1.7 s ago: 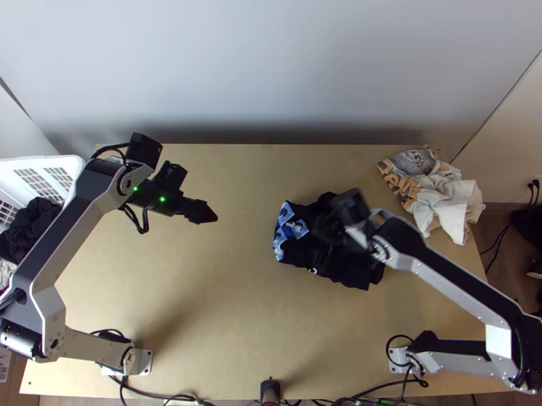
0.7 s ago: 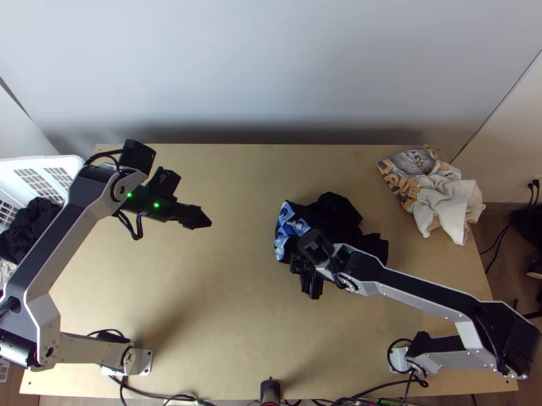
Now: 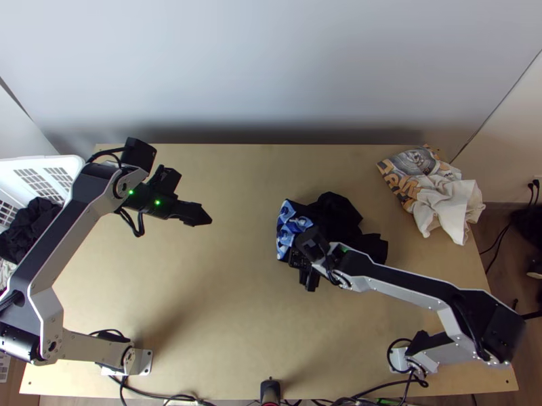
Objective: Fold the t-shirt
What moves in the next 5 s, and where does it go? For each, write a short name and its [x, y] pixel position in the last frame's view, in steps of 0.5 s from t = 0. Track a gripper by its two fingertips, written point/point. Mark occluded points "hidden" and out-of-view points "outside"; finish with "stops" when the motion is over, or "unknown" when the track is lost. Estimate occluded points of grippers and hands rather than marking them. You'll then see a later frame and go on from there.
black t-shirt with blue print: [331, 239] [341, 228] [359, 206] [408, 175] [447, 159] [448, 168] [449, 177] [439, 179] [428, 179] stops
robot's left gripper: [190, 219]/[211, 224] [191, 216]/[212, 221] [193, 211]/[214, 217] [195, 212]/[216, 219] [198, 216]/[219, 223] [195, 220]/[216, 228] [184, 224]/[205, 231] [180, 227]/[201, 235] [178, 231]/[199, 238] stops
robot's right gripper: [301, 266]/[305, 239] [313, 232]/[314, 229] [345, 183]/[347, 181] [409, 144]/[412, 143] [503, 129]/[507, 128] [506, 146]/[509, 145] [436, 153]/[439, 152] [385, 178]/[399, 169] [410, 151]/[441, 138] [412, 153]/[441, 144] [398, 186]/[424, 179]

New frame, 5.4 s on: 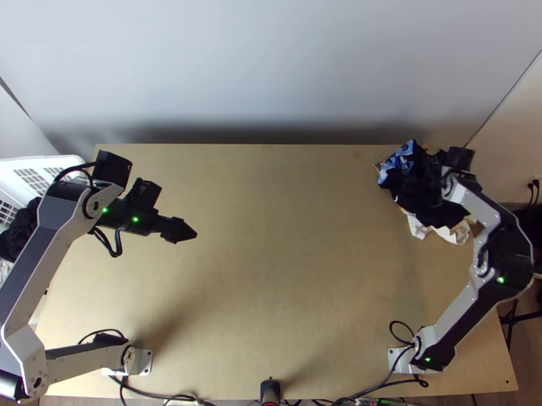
robot's left gripper: [175, 231]/[196, 238] [174, 231]/[196, 237] [173, 231]/[195, 237] [171, 234]/[193, 242] [158, 229]/[182, 238] [104, 220]/[140, 229] [74, 234]/[114, 236] [104, 245]/[137, 246] [118, 249]/[149, 252] stops
robot's right gripper: [409, 180]/[436, 174] [433, 163]/[464, 158] [426, 212]/[456, 208] [435, 220]/[465, 215] [459, 171]/[501, 165] [405, 212]/[446, 199] [380, 242]/[418, 222] [366, 258]/[398, 239] [355, 280]/[380, 256] [358, 284]/[381, 259] [358, 284]/[381, 259]

